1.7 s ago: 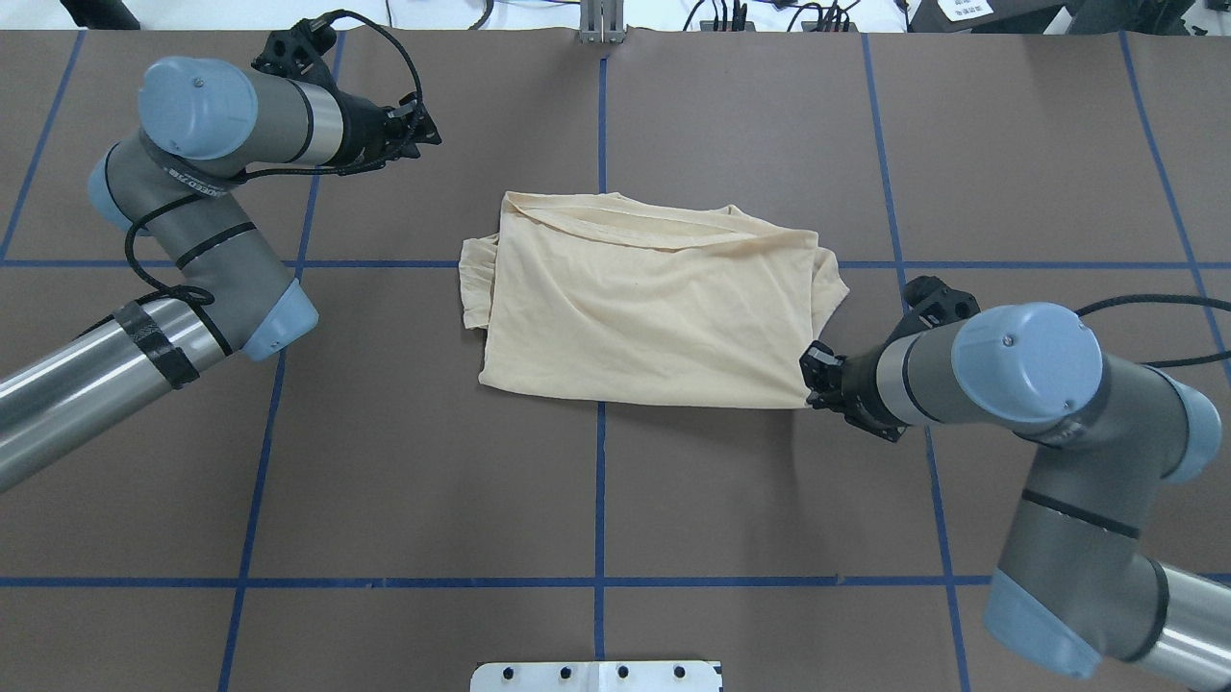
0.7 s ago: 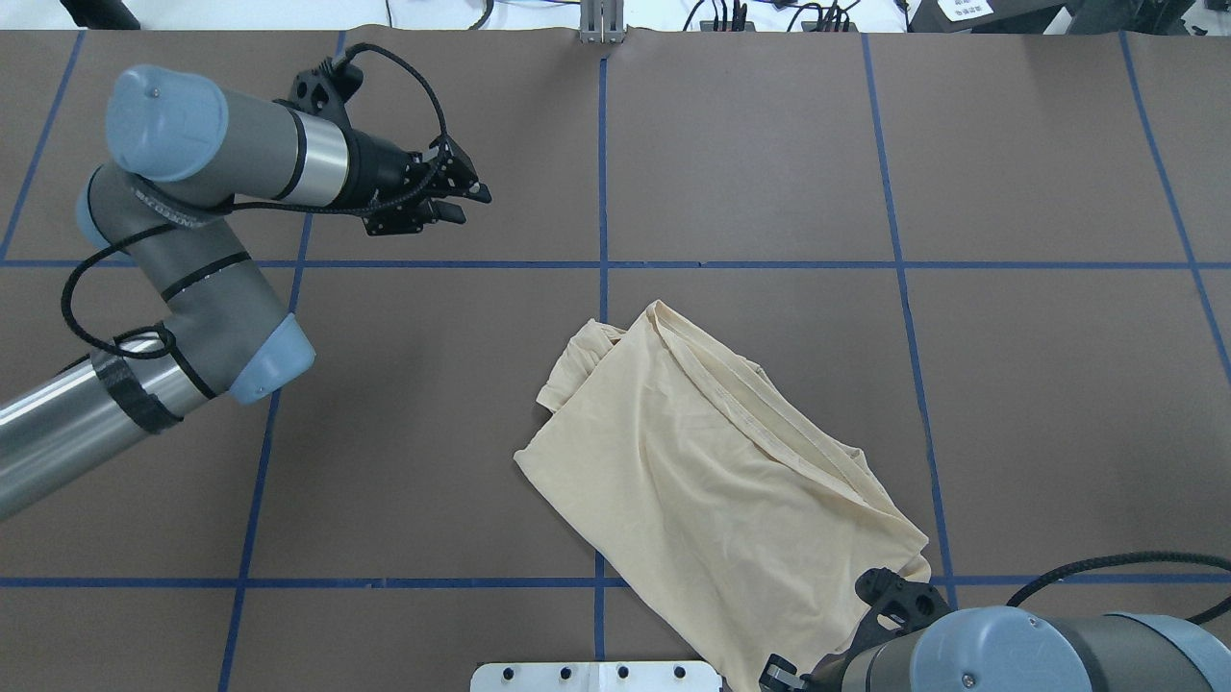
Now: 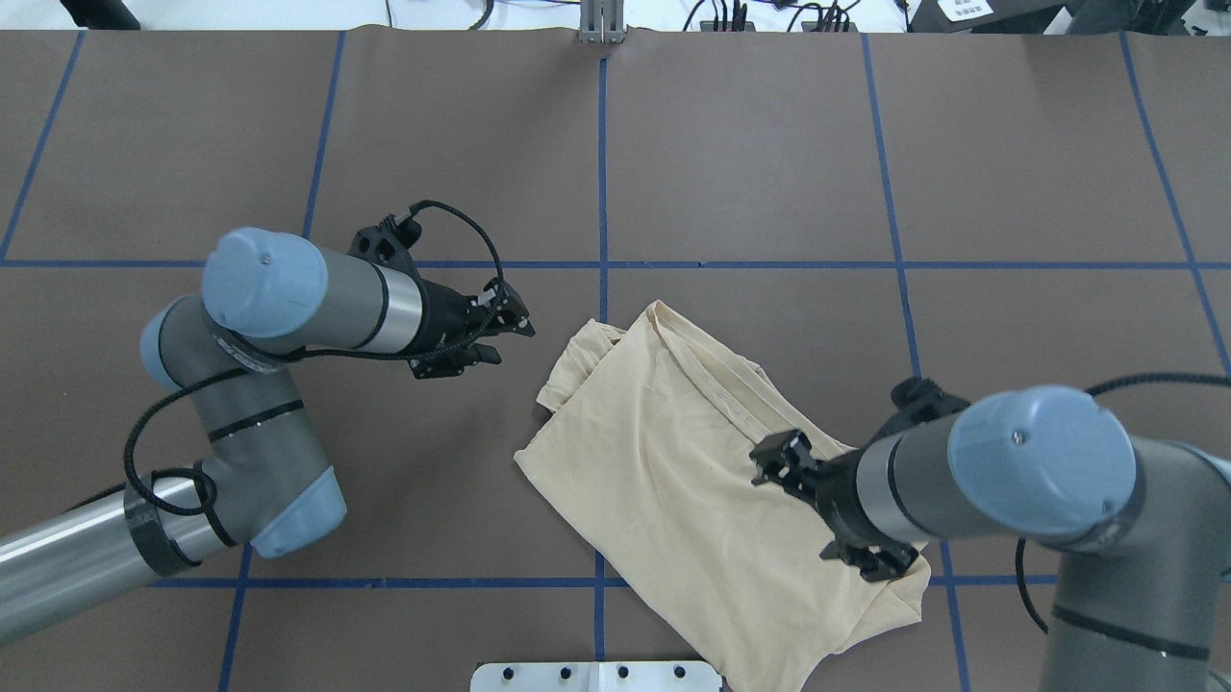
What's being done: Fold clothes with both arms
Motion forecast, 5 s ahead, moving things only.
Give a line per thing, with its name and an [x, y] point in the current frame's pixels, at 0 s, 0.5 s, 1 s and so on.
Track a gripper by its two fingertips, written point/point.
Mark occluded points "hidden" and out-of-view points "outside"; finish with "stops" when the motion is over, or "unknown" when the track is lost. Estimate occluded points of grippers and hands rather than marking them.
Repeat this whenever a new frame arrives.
cream shirt: [723, 492] [723, 492] [723, 492] [725, 491] [728, 489] [707, 467] [652, 413] [597, 360] [587, 350] stops
robot's left gripper: [506, 386]/[538, 362] [511, 438]/[546, 416] [515, 469]/[550, 448] [517, 470]/[548, 452] [534, 451]/[534, 451] [511, 336]/[512, 335] [508, 197]/[508, 197] [467, 161]/[490, 149] [434, 145]/[460, 134] stops
robot's right gripper: [763, 416]/[823, 482] [797, 297]/[857, 355] [793, 273]/[853, 329] [793, 272]/[854, 328] [795, 272]/[855, 328] [797, 269]/[857, 325] [785, 277]/[845, 333] [703, 352]/[762, 408] [641, 437]/[682, 504] [642, 470]/[675, 538] [642, 474]/[672, 538]

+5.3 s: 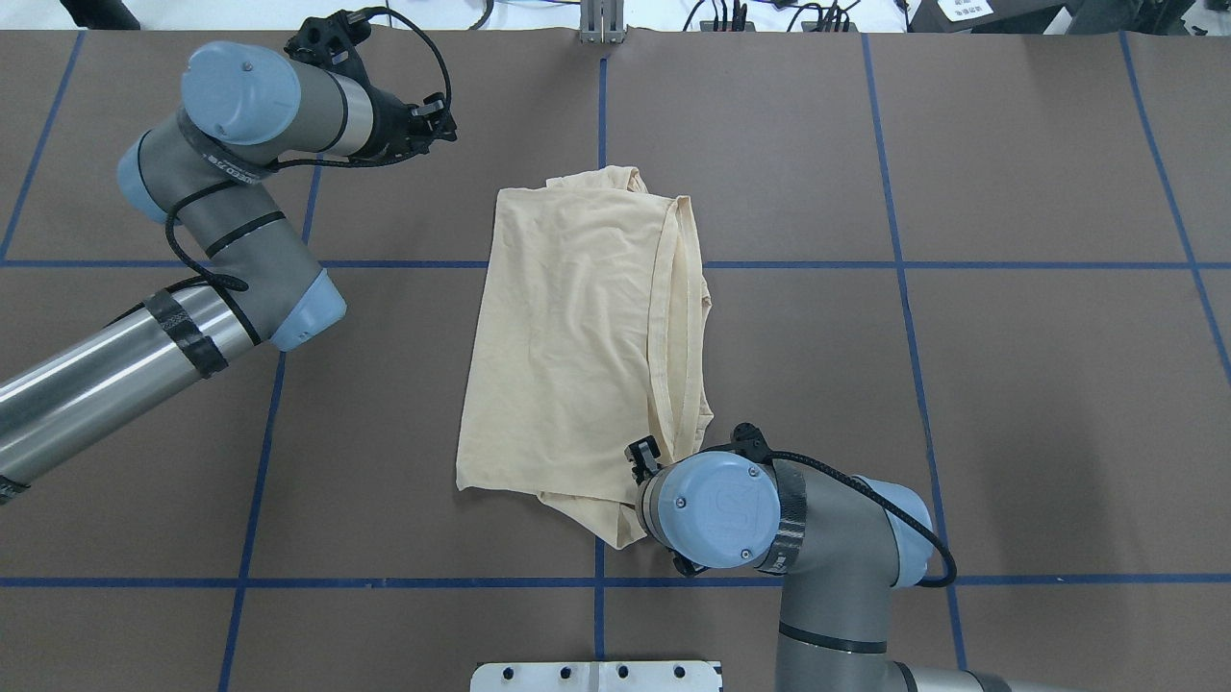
cream shirt: [587, 350] [587, 350] [587, 350] [587, 350] [592, 354] [604, 369] stops
robot's left gripper: [427, 147]/[453, 135] [427, 146]/[453, 135] [428, 146]/[454, 134] [425, 150]/[450, 138] [444, 267]/[467, 250] [472, 417]/[496, 396] [490, 504]/[514, 482] [494, 532]/[518, 510] [496, 532]/[508, 521] [510, 537]/[511, 537] [514, 524]/[515, 523]
robot's right gripper: [642, 477]/[669, 534] [644, 477]/[670, 535] [650, 490]/[661, 519] [654, 490]/[655, 493] [680, 510]/[681, 513] [693, 522]/[694, 525] [699, 523]/[701, 526] [697, 521]/[699, 525] [697, 521]/[698, 524] [697, 519]/[698, 523] [719, 483]/[721, 487]

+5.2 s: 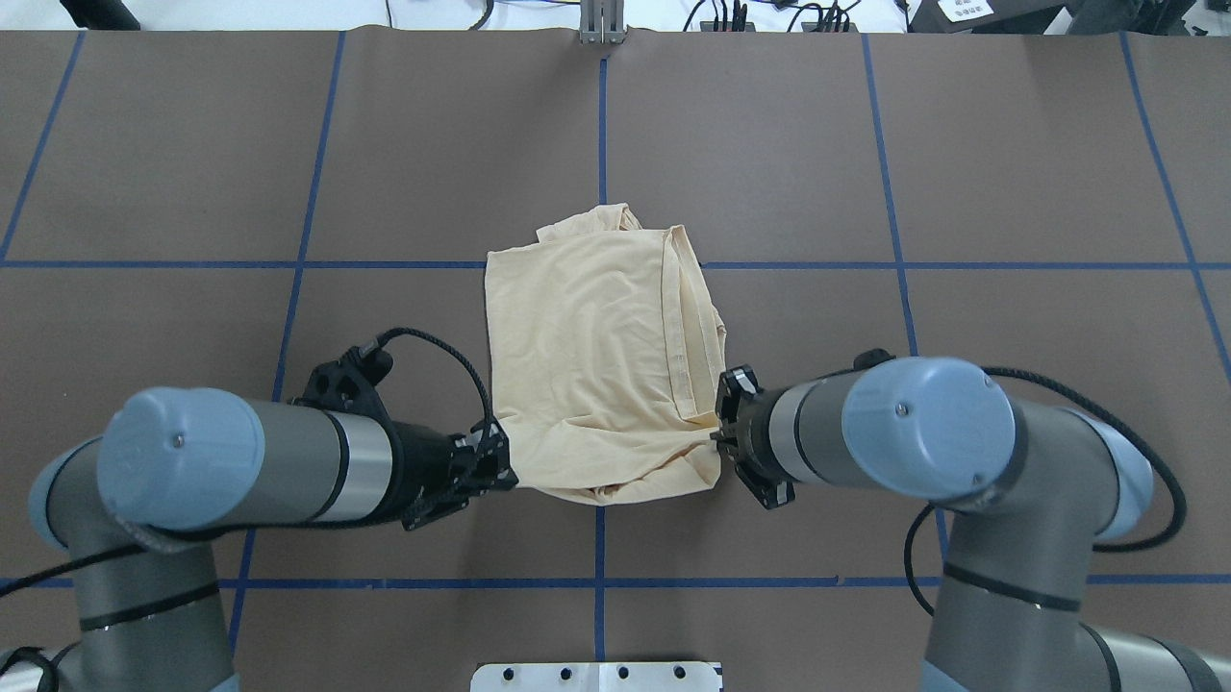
cream shirt: [604, 359] [604, 329] [602, 314] [597, 298] stops
robot's left gripper: [510, 481]/[511, 481] [502, 356]/[502, 356] [489, 261]/[490, 260] [479, 222]/[480, 220] [434, 209]/[476, 179] [377, 191]/[435, 169] [184, 187]/[246, 197] outside/[11, 221] outside outside outside
robot's right gripper: [719, 444]/[720, 448] [702, 330]/[703, 334] [683, 267]/[684, 269] [670, 205]/[672, 209] [674, 121]/[706, 168] [760, 121]/[808, 165] [972, 132]/[1037, 156] [1166, 162]/outside outside outside outside

